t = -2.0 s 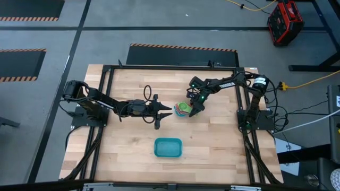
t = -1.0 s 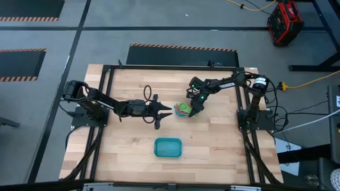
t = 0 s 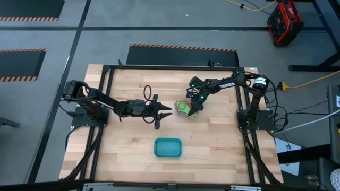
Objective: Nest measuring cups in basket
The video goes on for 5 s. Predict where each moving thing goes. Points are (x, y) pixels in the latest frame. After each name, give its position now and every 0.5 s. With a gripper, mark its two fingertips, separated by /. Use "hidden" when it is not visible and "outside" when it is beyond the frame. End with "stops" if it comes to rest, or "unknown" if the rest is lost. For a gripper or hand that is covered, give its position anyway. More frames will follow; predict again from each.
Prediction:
green measuring cup: (185, 109) (185, 108) (181, 113) (179, 128) (177, 145) (174, 153) (175, 155) (177, 155) (174, 155) stops
red measuring cup: (184, 109) (184, 108) (181, 113) (179, 128) (178, 144) (175, 152) (175, 153) (178, 153) (175, 154) stops
blue measuring cup: (184, 109) (184, 109) (181, 113) (179, 127) (177, 143) (175, 151) (175, 152) (178, 152) (175, 152) stops
robot's left gripper: (172, 109)/(172, 113) (172, 108)/(172, 112) (166, 102)/(166, 106) (157, 99)/(157, 104) stops
robot's right gripper: (188, 116)/(188, 115) (188, 116)/(188, 115) (185, 120)/(185, 119) (177, 138)/(178, 137) (176, 155)/(176, 154) (169, 165)/(169, 164) (172, 164)/(173, 163) stops

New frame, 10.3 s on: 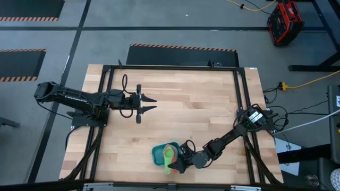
robot's left gripper: (157, 102)/(157, 106) (157, 102)/(157, 106) (157, 101)/(157, 106) (157, 101)/(157, 106) (157, 101)/(157, 106) (157, 101)/(157, 105) (157, 100)/(157, 105) (157, 101)/(157, 105) (157, 101)/(157, 106) (153, 116)/(152, 120) (143, 135)/(142, 139)

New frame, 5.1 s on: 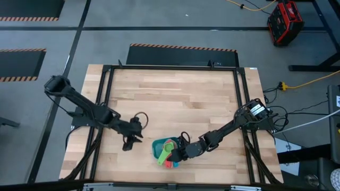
robot's left gripper: (143, 137)/(142, 141) (152, 144)/(151, 148) (155, 141)/(155, 145) (155, 141)/(155, 145) (155, 141)/(155, 145) (151, 139)/(150, 142) (146, 110)/(145, 114) (122, 90)/(123, 95) (116, 90)/(117, 95) (126, 96)/(127, 100) (128, 97)/(129, 102)
robot's right gripper: (167, 160)/(171, 159) (167, 161)/(171, 160) (168, 161)/(173, 161) (169, 162)/(174, 162) (170, 162)/(175, 163) (171, 164)/(175, 163) (175, 134)/(173, 129) (206, 112)/(201, 103) (214, 109)/(211, 100) (220, 109)/(217, 101) (225, 110)/(222, 101)

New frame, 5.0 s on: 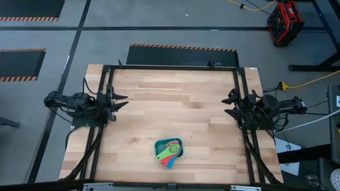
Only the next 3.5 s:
robot's left gripper: (128, 97)/(129, 102) (130, 93)/(131, 97) (134, 98)/(134, 102) (134, 98)/(135, 102) stops
robot's right gripper: (225, 110)/(222, 101) (218, 108)/(218, 100) (213, 110)/(213, 103) stops

